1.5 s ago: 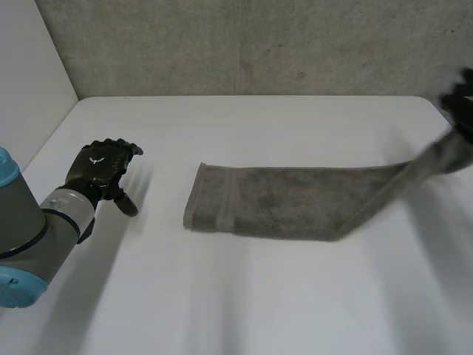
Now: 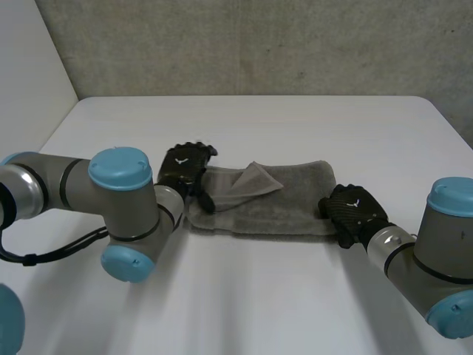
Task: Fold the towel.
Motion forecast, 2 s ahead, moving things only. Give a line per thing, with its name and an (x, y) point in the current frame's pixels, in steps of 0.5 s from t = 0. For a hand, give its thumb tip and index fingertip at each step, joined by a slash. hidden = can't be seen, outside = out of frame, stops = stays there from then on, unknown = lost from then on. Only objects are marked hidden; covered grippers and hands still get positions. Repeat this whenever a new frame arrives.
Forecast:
gray towel: (262, 201) (265, 206) (243, 210) (232, 213) (236, 214)
left robot hand: (211, 209)/(216, 153) (193, 221)/(193, 166) (150, 200)/(145, 137) (163, 192)/(159, 129) (217, 240)/(219, 183)
right robot hand: (338, 234)/(323, 209) (344, 236)/(332, 210) (262, 182)/(245, 162) (236, 226)/(198, 160) (269, 240)/(256, 186)

